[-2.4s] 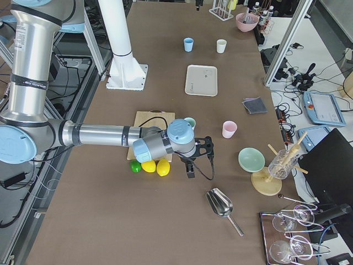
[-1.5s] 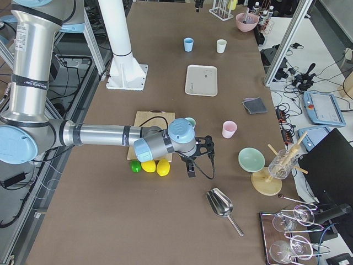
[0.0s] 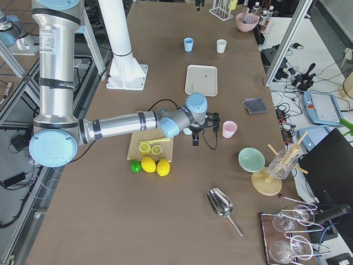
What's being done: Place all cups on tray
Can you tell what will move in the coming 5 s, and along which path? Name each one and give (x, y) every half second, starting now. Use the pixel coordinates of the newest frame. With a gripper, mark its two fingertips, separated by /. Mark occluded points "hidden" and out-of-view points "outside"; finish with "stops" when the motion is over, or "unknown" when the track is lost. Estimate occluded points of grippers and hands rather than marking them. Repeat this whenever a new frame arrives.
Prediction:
green cup: (189, 126) (189, 126) (189, 126) (190, 122) (192, 114) (193, 99) (194, 84) hidden hidden hidden hidden
blue cup: (189, 45) (189, 45) (189, 45) (189, 45) (189, 45) (189, 45) (189, 46) (192, 52) (194, 58) (197, 64) (196, 66)
robot's left gripper: (202, 6)/(198, 10) (203, 6)/(199, 10) (203, 6)/(199, 10) (203, 6)/(200, 10) (199, 13)/(198, 17) (190, 30)/(189, 35) (189, 37)/(188, 41) (190, 42)/(190, 42) (196, 50)/(196, 51) (197, 61)/(197, 61) (198, 59)/(197, 65)
robot's right gripper: (196, 127)/(195, 143) (194, 119)/(193, 133) (189, 120)/(189, 132) (188, 126)/(188, 130) (192, 117)/(192, 118) (195, 97)/(195, 97) (194, 87)/(194, 88) (193, 86)/(193, 86) (200, 83)/(199, 92) (214, 103)/(215, 115) (224, 125)/(226, 138)

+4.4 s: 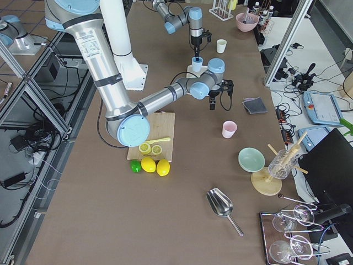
pink cup: (229, 129) (229, 129) (229, 129) (229, 129) (226, 119) (221, 104) (217, 91) (213, 87) hidden hidden hidden
cream cup: (221, 46) (221, 46) (221, 46) (221, 46) (221, 46) (221, 46) (221, 46) (222, 48) (219, 52) (215, 60) (210, 67)
robot's left gripper: (197, 60)/(197, 60) (197, 60)/(197, 64) (197, 58)/(197, 65) (201, 54)/(201, 60) (215, 36)/(213, 42) (222, 32)/(221, 38) (223, 35)/(222, 40) (222, 40)/(222, 42) (220, 49)/(220, 49) (213, 59)/(213, 59) (211, 55)/(211, 59)
robot's right gripper: (213, 99)/(213, 112) (223, 123)/(225, 136) (229, 128)/(231, 141) (228, 130)/(229, 141) (226, 131)/(226, 132) (223, 107)/(223, 107) (214, 94)/(214, 95) (210, 89)/(210, 89) (210, 84)/(210, 88) (214, 81)/(213, 93) (218, 93)/(217, 105)

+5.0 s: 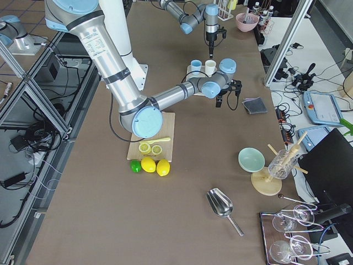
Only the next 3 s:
robot's left gripper: (211, 55)/(211, 59) (213, 34)/(211, 39) (209, 20)/(207, 25) (207, 14)/(206, 19) (207, 5)/(206, 9) (208, 0)/(205, 5) outside/(204, 4)
robot's right gripper: (218, 93)/(217, 105) (219, 112)/(218, 125) (214, 128)/(216, 143) (210, 142)/(212, 159) (206, 151)/(206, 169) (205, 154)/(204, 172) (203, 154)/(203, 172)

